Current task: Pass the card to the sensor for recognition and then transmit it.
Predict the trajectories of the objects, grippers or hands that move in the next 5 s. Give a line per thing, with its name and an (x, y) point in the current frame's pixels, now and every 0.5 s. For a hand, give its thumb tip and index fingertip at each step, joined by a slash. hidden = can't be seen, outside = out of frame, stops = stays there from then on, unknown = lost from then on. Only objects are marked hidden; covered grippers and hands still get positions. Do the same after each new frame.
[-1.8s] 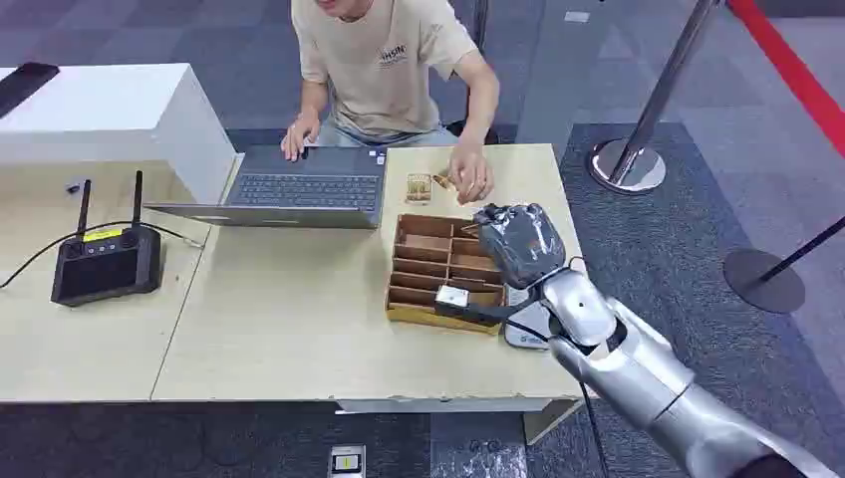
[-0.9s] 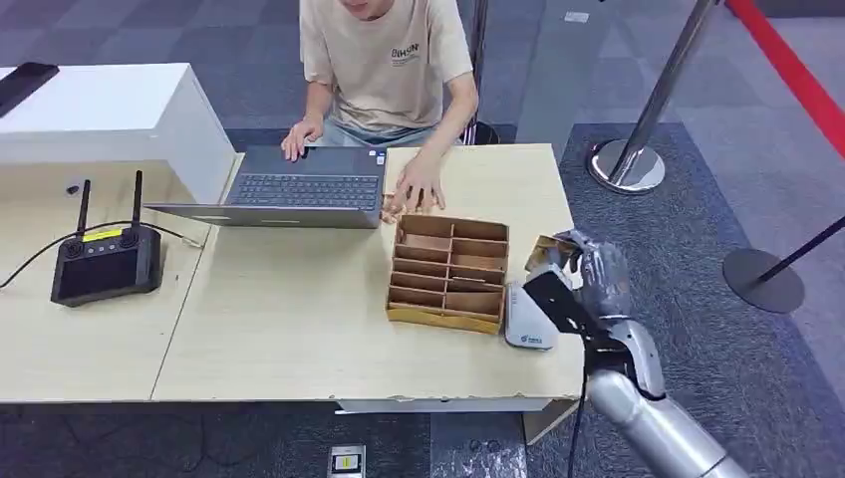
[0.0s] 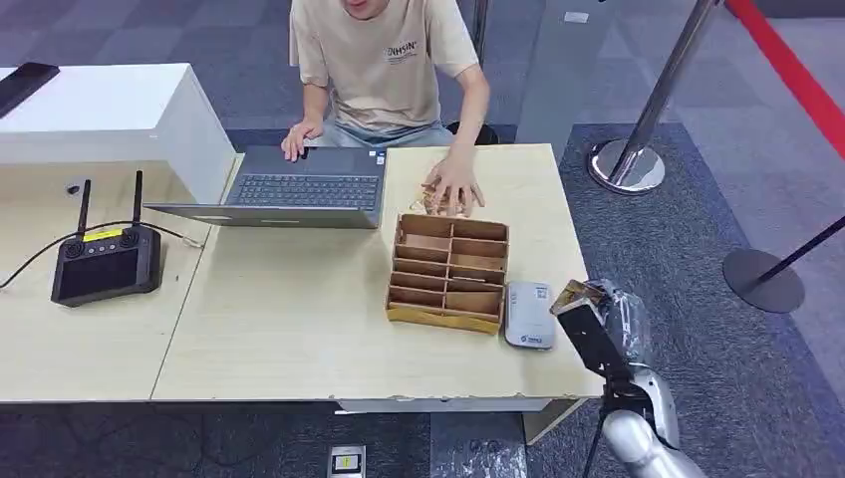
cardboard divider box: (448, 273) (448, 273) (448, 273) (445, 272) (437, 268) (431, 265) stops
gold card: (574, 300) (556, 297) (537, 295) (521, 295) (510, 301) (502, 302) (513, 289) (523, 276) (552, 287) (551, 292) (546, 292)
gold card: (470, 281) (470, 281) (470, 281) (467, 281) (459, 279) (452, 277) (447, 277) stops
robot hand: (578, 302)/(588, 285) (560, 300)/(568, 283) (542, 298)/(548, 281) (525, 300)/(530, 283) (510, 307)/(515, 291) (500, 310)/(506, 294) (514, 296)/(519, 278) (527, 281)/(532, 263) (550, 294)/(555, 277) (551, 299)/(555, 283) (546, 298)/(548, 283)
human hand on the right: (425, 185)/(433, 211) (430, 190)/(437, 211) (435, 196)/(440, 211) (438, 199)/(442, 211) (438, 198)/(442, 211) (437, 197)/(443, 211) (438, 196)/(444, 211) (438, 195)/(445, 210) (438, 195)/(445, 210) (436, 192)/(446, 209) (416, 210)/(434, 223)

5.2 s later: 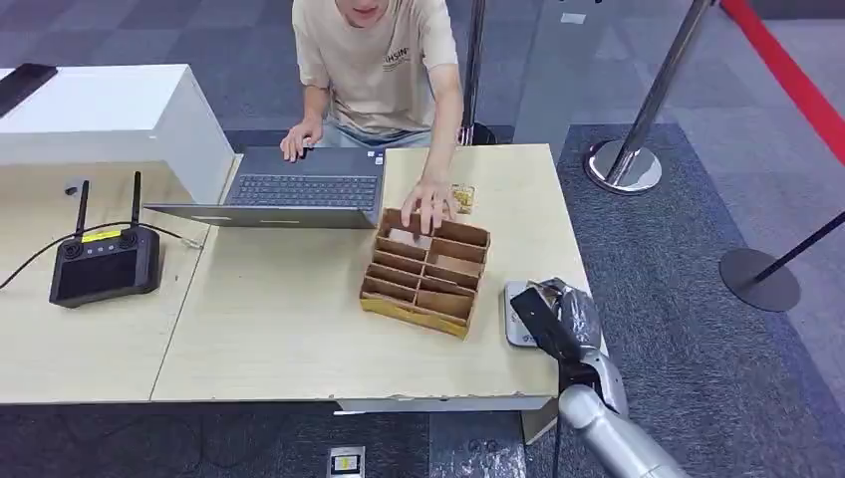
cardboard divider box: (425, 272) (437, 290) stops
gold card: (544, 290) (543, 231) (519, 177) (500, 176) (481, 176) (461, 179) (438, 184) (448, 193) (450, 194) (448, 191) (442, 189)
gold card: (445, 284) (461, 300) stops
robot hand: (544, 297)/(545, 283) (554, 231)/(565, 214) (529, 174)/(537, 153) (506, 178)/(511, 156) (483, 182)/(485, 160) (466, 202)/(473, 157) (453, 232)/(470, 149) (467, 268)/(495, 184) (471, 276)/(495, 193) (481, 269)/(485, 247) (478, 278)/(481, 246)
human hand on the left: (312, 143)/(300, 156) (310, 141)/(300, 154) (310, 141)/(300, 154) (310, 141)/(300, 154) (309, 141)/(300, 153) (309, 141)/(300, 153) (310, 140)/(301, 153) (312, 139)/(302, 153) (323, 135)/(317, 153) (319, 136)/(310, 152) (318, 136)/(308, 152)
human hand on the right: (404, 223)/(425, 232) (407, 242)/(433, 251) (417, 202)/(419, 218) (430, 195)/(438, 210) (444, 189)/(457, 202) (447, 183)/(458, 195) (444, 177)/(448, 189) (432, 182)/(448, 203) (430, 189)/(437, 205) (420, 181)/(433, 198) (421, 179)/(430, 194)

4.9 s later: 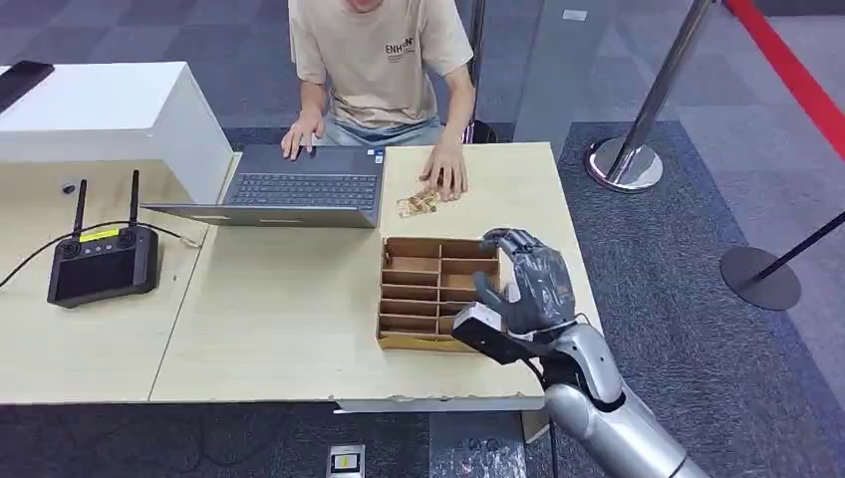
gold patterned card: (440, 194) (434, 197) (426, 208) stops
robot hand: (478, 275)/(482, 243) (477, 291)/(480, 258) (476, 306)/(476, 274) (474, 312)/(472, 286) (473, 312)/(471, 290) (472, 301)/(470, 283) (466, 291)/(466, 271) (460, 290)/(458, 273) (456, 289)/(453, 276) (455, 285)/(453, 271) (453, 281)/(453, 267)
human hand on the right: (421, 178)/(430, 193) (422, 182)/(428, 197) (400, 199)/(409, 216) (403, 203)/(409, 221) stops

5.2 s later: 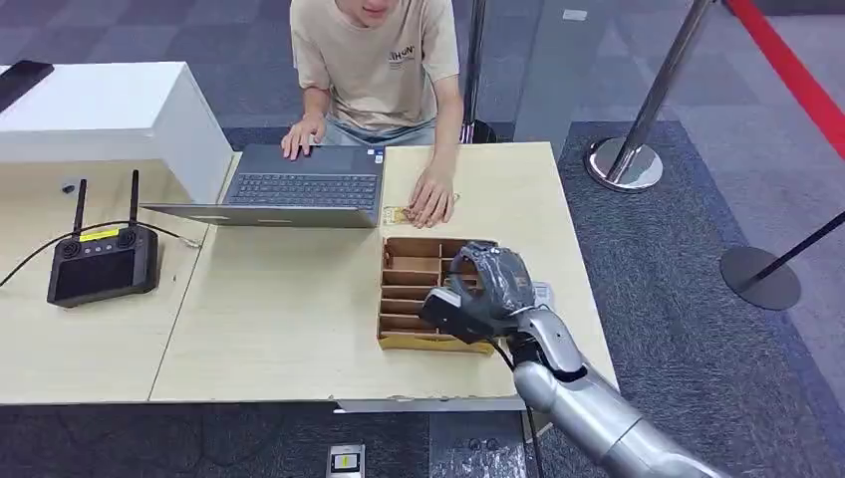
gold card: (436, 203) (436, 203) (436, 203) (436, 203) (434, 199) (437, 211) hidden (475, 222) hidden hidden hidden
gold card: (466, 290) (466, 290) (467, 288) (467, 288) (466, 289) (463, 275) (445, 208) (408, 140) (384, 131) hidden hidden
pale gold patterned card: (405, 215) (405, 215) (405, 215) (405, 215) (405, 215) (409, 222) (419, 223) (428, 224) (428, 224) hidden hidden
gold patterned card: (425, 211) (425, 211) (425, 211) (425, 211) (428, 211) (429, 218) hidden (458, 223) (449, 221) hidden hidden
robot hand: (453, 280)/(453, 265) (449, 287)/(450, 265) (450, 288)/(452, 268) (450, 289)/(450, 273) (450, 293)/(452, 276) (448, 278)/(449, 263) (432, 211)/(433, 194) (404, 141)/(404, 121) (382, 141)/(370, 121) (371, 157)/(335, 119) (397, 203)/(376, 157)
human hand on the right: (408, 205)/(411, 219) (408, 205)/(411, 219) (408, 205)/(411, 219) (405, 202)/(412, 221) (404, 191)/(425, 215) (406, 216)/(416, 229) (416, 216)/(428, 225) (443, 207)/(452, 221) (433, 207)/(442, 222) (368, 147)/(347, 165) (384, 156)/(388, 176)

